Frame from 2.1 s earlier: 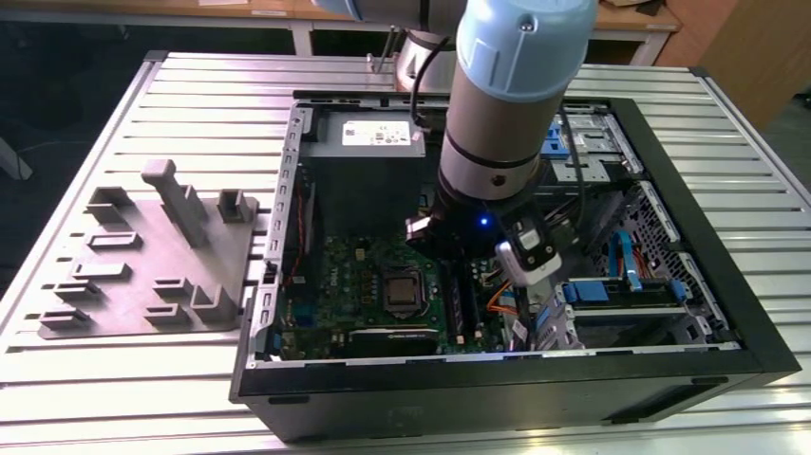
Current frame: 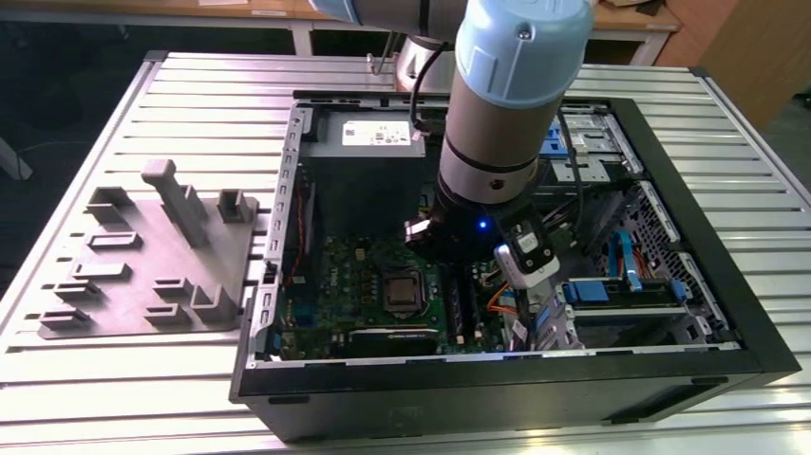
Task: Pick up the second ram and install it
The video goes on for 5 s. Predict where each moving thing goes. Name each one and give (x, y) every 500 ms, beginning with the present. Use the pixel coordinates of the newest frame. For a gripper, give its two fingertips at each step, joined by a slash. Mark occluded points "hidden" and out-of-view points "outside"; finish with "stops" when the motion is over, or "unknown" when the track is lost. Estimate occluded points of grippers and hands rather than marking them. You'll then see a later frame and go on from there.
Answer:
gripper: (457, 275)/(453, 275) (459, 275)/(452, 275) (460, 270)/(453, 270) (462, 265)/(454, 265) (461, 265)/(454, 266) (458, 265)/(458, 265) (458, 265)/(458, 265) (458, 265)/(458, 265) (458, 263)/(458, 263) (457, 259)/(457, 259) (457, 255)/(456, 255)

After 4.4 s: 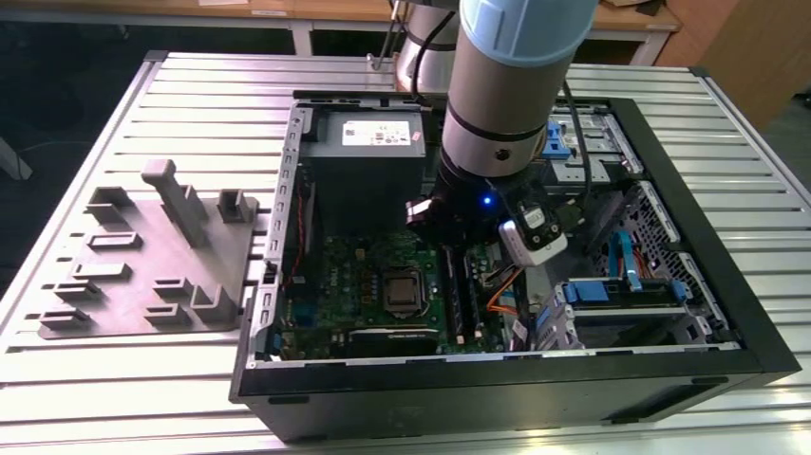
gripper: (457, 260)/(457, 260) (457, 256)/(457, 256) (456, 252)/(456, 252) (456, 249)/(455, 249) (455, 246)/(455, 246) (455, 244)/(454, 244) stops

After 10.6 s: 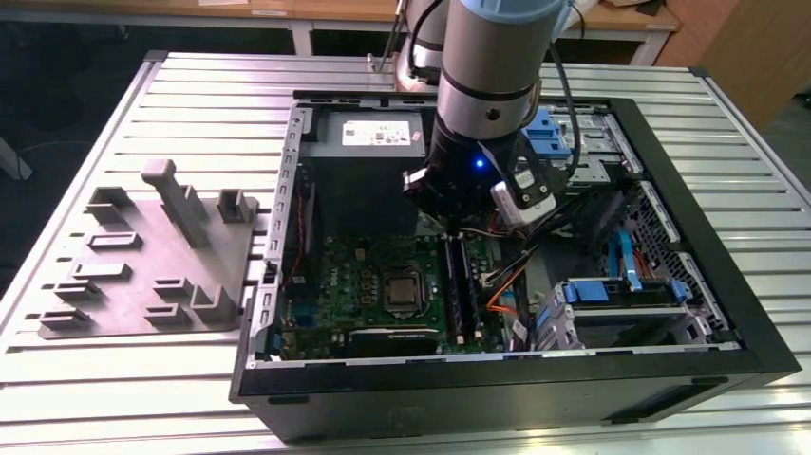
gripper: (453, 232)/(453, 232) (454, 237)/(453, 237) (455, 247)/(455, 247) (456, 256)/(456, 256) (457, 262)/(457, 262) (459, 270)/(458, 270) (460, 278)/(460, 278) (461, 285)/(461, 285) stops

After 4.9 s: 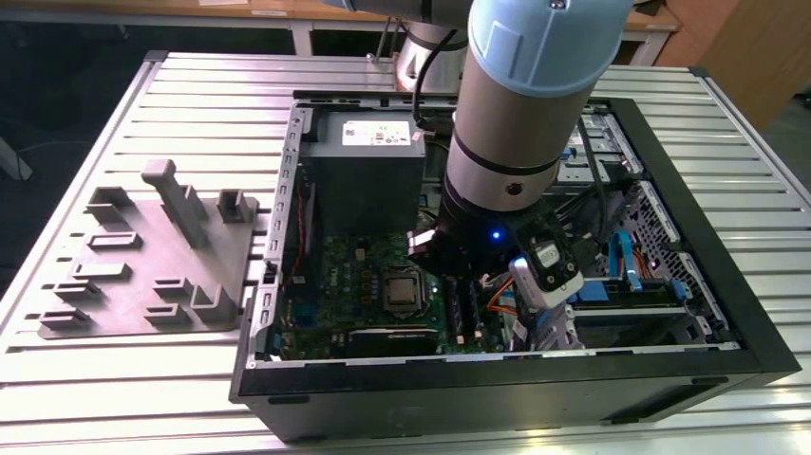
gripper: (462, 290)/(461, 290) (462, 291)/(461, 291) (462, 295)/(461, 295) (461, 298)/(461, 298) (461, 301)/(461, 301) (461, 305)/(461, 305) stops

